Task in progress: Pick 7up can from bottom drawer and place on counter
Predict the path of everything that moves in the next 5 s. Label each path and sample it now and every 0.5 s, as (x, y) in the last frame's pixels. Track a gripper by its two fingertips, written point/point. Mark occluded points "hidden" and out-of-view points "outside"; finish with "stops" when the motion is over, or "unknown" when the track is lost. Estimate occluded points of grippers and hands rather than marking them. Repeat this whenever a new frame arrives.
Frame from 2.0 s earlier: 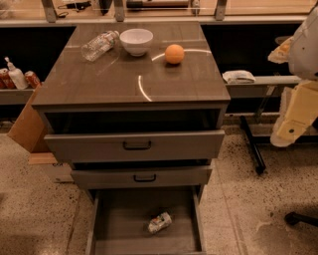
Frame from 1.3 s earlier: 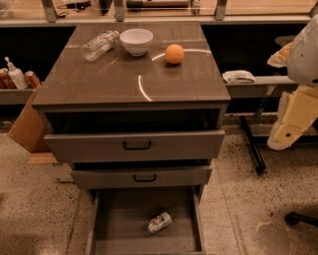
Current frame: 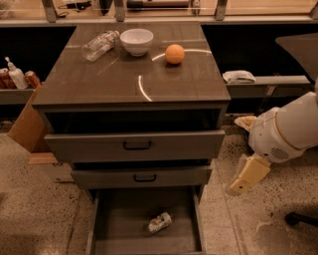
robot gripper: (236, 121)/(229, 192) (221, 145)/(212, 207) (210, 158)/(202, 217) (202, 170)/(197, 229) (190, 184)/(187, 243) (185, 192)/(182, 248) (184, 193)/(179, 245) (177, 199)/(174, 247) (173, 201)/(172, 248) (171, 201)/(172, 246) (167, 202)/(173, 245)

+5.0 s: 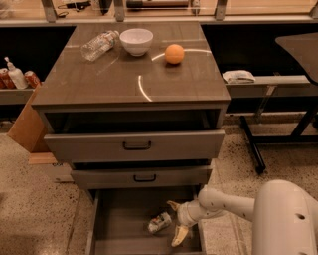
7up can: (160, 223) (160, 223) (160, 223) (159, 224) (157, 227) (156, 227) (157, 227) (166, 225) (173, 223) (176, 217) (181, 205)
robot gripper: (167, 202)/(173, 245) (163, 202)/(170, 244) (160, 204)/(168, 244) (158, 208)/(166, 242) (156, 217)/(160, 236) (155, 218)/(159, 236) (157, 217)/(160, 236) (165, 215)/(169, 235) (172, 213)/(177, 235) (175, 206)/(180, 229) (180, 193)/(185, 217)

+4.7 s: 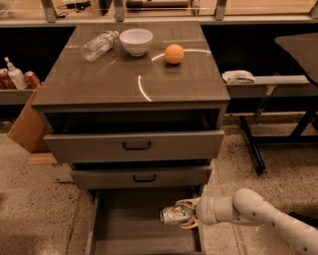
7up can: (177, 215) (183, 201) (186, 194) (188, 188) (192, 176) (193, 164) (185, 140) (179, 114) (176, 96) (171, 79) (164, 67)
robot gripper: (176, 203)/(181, 227) (181, 188)/(187, 213) (184, 181)/(190, 206) (186, 175)/(192, 200) (190, 163)/(197, 189) (191, 150)/(198, 178) (184, 125)/(190, 154) (177, 99)/(184, 128) (174, 82)/(180, 112) (168, 64)/(175, 95) (162, 52)/(168, 83)

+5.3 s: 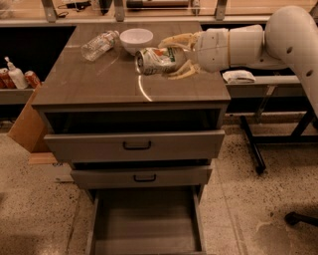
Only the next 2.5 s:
7up can: (161, 61) (159, 56) (157, 58) (157, 62) (157, 66) (157, 70)
robot gripper: (159, 45)/(165, 77) (158, 41)/(163, 72) (156, 44)/(161, 73) (156, 46)/(161, 78) (157, 43)/(162, 86) (157, 40)/(163, 94)

